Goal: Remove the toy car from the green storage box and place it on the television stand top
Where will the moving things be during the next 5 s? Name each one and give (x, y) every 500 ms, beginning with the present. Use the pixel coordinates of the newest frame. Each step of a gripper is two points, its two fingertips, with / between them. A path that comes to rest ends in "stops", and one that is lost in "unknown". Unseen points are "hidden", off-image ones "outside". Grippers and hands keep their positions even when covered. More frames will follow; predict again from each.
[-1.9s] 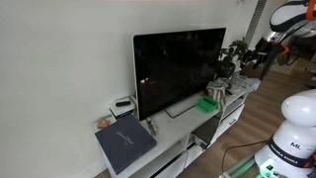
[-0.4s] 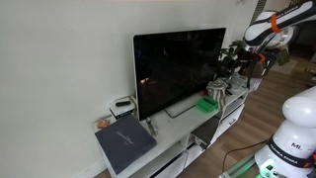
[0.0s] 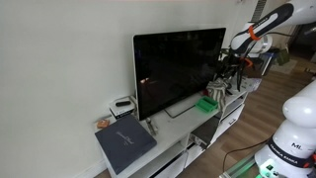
gripper: (232, 76)/(223, 78) (225, 83)/(216, 86) (221, 89)/(213, 92) (220, 88)/(212, 91) (216, 92)/(208, 95) (212, 97)/(206, 99) (210, 98)/(205, 100) (209, 99)/(205, 101) stops

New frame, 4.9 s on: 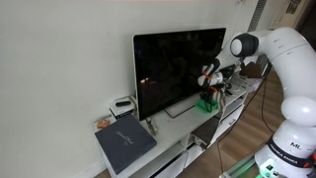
black toy car: hidden hidden hidden hidden hidden (206, 103) (206, 101) (205, 100) (200, 100) (197, 102) (194, 104)
gripper: (208, 100)/(205, 102) (208, 100)/(205, 102) (208, 101)/(205, 102) (207, 101)/(204, 102) (207, 101)/(205, 103) (209, 101)/(207, 102) (210, 98)/(208, 100) (209, 98)/(206, 99) (202, 100)/(199, 101) (198, 102)/(195, 103) (197, 102)/(195, 103)

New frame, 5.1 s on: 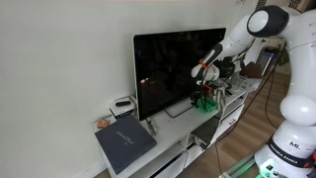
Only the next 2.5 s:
black toy car: (194, 104) (190, 110) (189, 113) stops
gripper: (196, 104)/(193, 104) (191, 109)/(188, 110) (190, 112)/(188, 113) (191, 110)/(186, 112) (196, 107)/(189, 111) (204, 105)/(196, 110)

